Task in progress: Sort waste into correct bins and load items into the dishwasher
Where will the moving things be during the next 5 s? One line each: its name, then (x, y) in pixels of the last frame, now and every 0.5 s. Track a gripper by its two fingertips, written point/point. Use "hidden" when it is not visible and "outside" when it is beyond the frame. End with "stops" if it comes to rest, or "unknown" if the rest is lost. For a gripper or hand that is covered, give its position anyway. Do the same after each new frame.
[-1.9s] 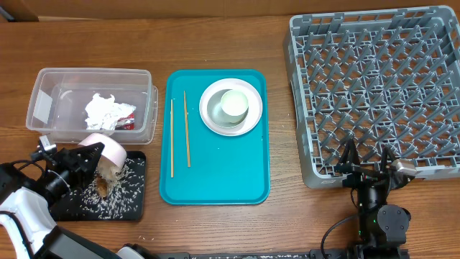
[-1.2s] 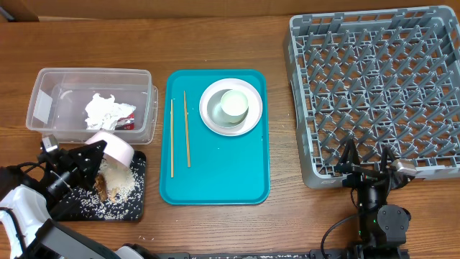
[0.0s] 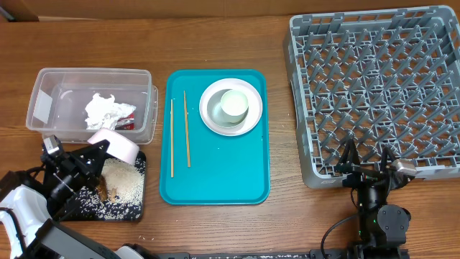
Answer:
pink bowl: (116, 145) (126, 138) (204, 142) (215, 153) (221, 159) stops
robot's left gripper: (108, 142)/(108, 142) (117, 132)/(117, 132) (216, 134)/(216, 134) (238, 160)/(238, 160) (223, 163)/(243, 164) (181, 107)/(205, 102) (110, 108)/(147, 90) stops
robot's right gripper: (351, 141)/(386, 148) (351, 141)/(386, 148) (351, 141)/(386, 148) (351, 141)/(386, 148) (351, 141)/(386, 148) (348, 141)/(383, 147) (337, 141)/(373, 139) (323, 84)/(357, 86) (268, 91)/(284, 93) (228, 104)/(237, 102) (218, 108)/(230, 104)

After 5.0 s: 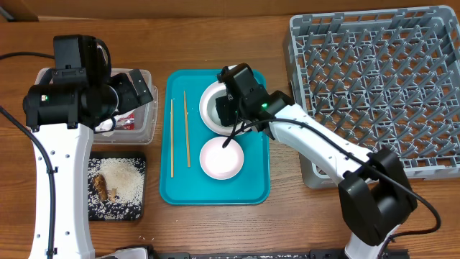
white cup: hidden hidden hidden hidden (276, 76) (307, 63) (328, 59) (329, 63) (333, 64) (338, 63) (337, 63)
robot's right gripper: (218, 108)/(230, 104) (220, 112)/(226, 109) (222, 107)/(222, 107) (226, 105)/(226, 105) (252, 90)/(252, 90) (311, 62)/(311, 62) (327, 56)/(327, 56) (330, 65)/(330, 65) (333, 65)/(333, 65) (339, 74)/(344, 73) (351, 78)/(362, 77)

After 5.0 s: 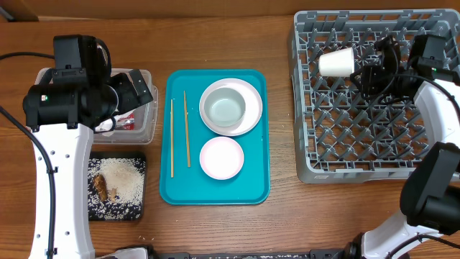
white cup: (337, 63) (336, 64) (336, 66) hidden hidden hidden (369, 63) (369, 63) (369, 63) (374, 63) (382, 63)
robot's right gripper: (351, 78)/(362, 77) (359, 61)/(371, 61) (323, 52)/(324, 51) (326, 58)/(326, 58) (336, 64)/(336, 64) (350, 63)/(350, 63) (356, 53)/(356, 53) (382, 46)/(382, 46) (385, 49)/(386, 49) (387, 57)/(387, 57) (398, 64)/(398, 64)

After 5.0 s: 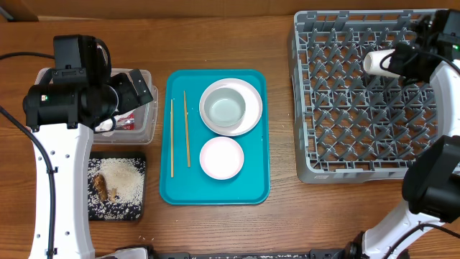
white cup: (382, 63) (383, 63) (387, 66) (391, 69) (391, 69) (391, 70) (390, 71) stops
robot's right gripper: (398, 64)/(398, 64) (405, 65)/(405, 65) (402, 53)/(402, 53) (404, 65)/(404, 65) (405, 40)/(405, 40) (392, 54)/(392, 54) (397, 67)/(397, 67) (400, 69)/(400, 69) (422, 40)/(422, 40) (396, 65)/(396, 65) (394, 65)/(395, 65)

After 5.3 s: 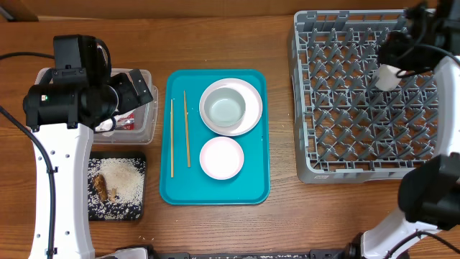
white cup: (390, 75) hidden (392, 73) (392, 73) (388, 76) (384, 79) (379, 81) (378, 82) (376, 85) (375, 87) (374, 89)
grey dishwasher rack: (380, 95) (380, 95) (380, 95) (380, 95) (378, 98) (375, 101) (372, 104) (372, 105) (370, 108) (368, 110) (367, 112)
robot's right gripper: (374, 53)/(381, 55) (305, 69)/(320, 68) (297, 83)/(312, 82) (297, 100)/(305, 100) (298, 107)/(302, 108) (296, 112)/(300, 113) (289, 121)/(293, 122) (287, 124)/(292, 125) (284, 125)/(288, 127) (283, 128)/(287, 129) (280, 129)/(284, 130)

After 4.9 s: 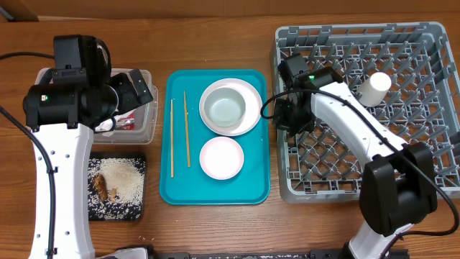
robot's right gripper: (280, 129)/(285, 129) (265, 133)/(298, 140) (250, 88)/(284, 96) (237, 84)/(237, 84) (205, 97)/(211, 96) (197, 103)/(218, 99) (198, 107)/(218, 102) (227, 103)/(246, 100) (238, 100)/(247, 99) (239, 104)/(246, 103) (240, 107)/(247, 106)

